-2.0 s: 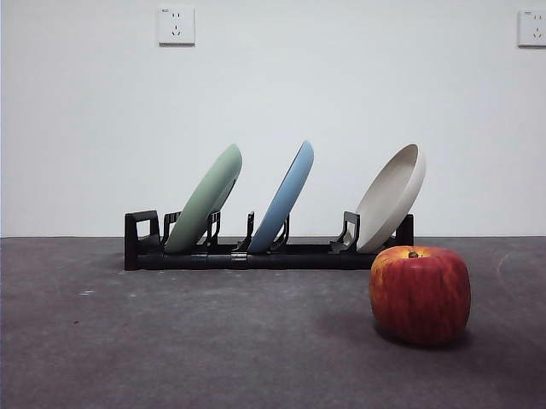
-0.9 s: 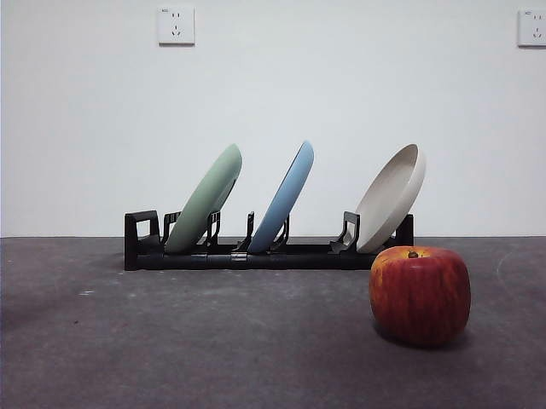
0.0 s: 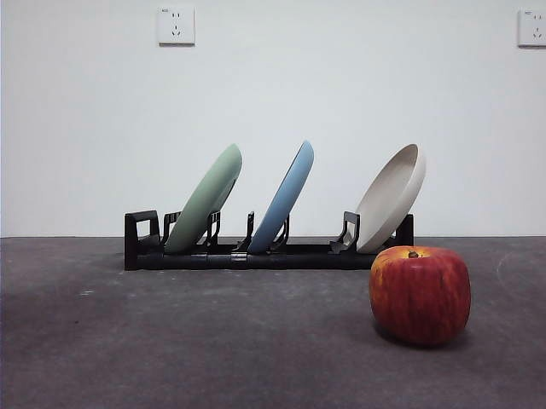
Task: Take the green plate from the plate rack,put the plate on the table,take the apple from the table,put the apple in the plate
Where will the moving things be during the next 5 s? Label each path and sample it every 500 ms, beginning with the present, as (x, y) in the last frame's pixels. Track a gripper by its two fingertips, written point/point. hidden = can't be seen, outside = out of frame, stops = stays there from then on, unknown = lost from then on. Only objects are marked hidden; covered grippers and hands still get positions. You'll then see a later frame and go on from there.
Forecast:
green plate: (204, 199) (204, 199) (204, 199) (204, 199) (204, 199) (201, 173) (184, 78) (184, 95) (213, 214) (237, 275) (247, 289)
left gripper: outside outside (108, 13)/(151, 4) (191, 124)/(240, 110) (207, 183)/(245, 180) (224, 176)/(231, 177) outside (214, 102)/(221, 111) (236, 208)/(243, 219) (256, 290)/(266, 307) (242, 302)/(263, 327)

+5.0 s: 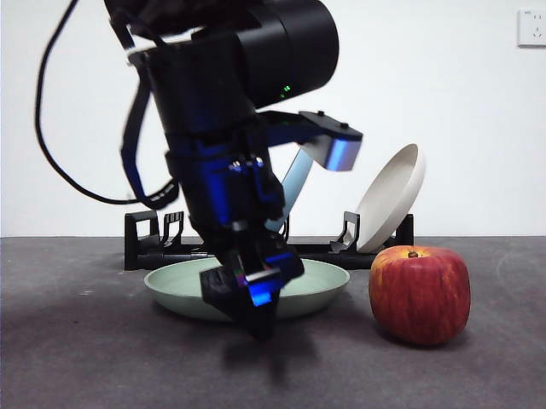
red apple: (420, 296) (420, 296) (420, 296) (422, 296) (414, 239) (315, 208) (268, 253) (261, 262) stops
left gripper: (244, 314)/(264, 339) (194, 32)/(239, 36) outside outside outside outside outside outside outside outside outside
right gripper: outside (469, 39)/(536, 112) (386, 219)/(461, 233) (386, 284)/(465, 274) (379, 245)/(456, 231) (282, 214)/(349, 207) (238, 264)/(299, 253) (230, 273)/(298, 265) (280, 88)/(358, 119) outside outside

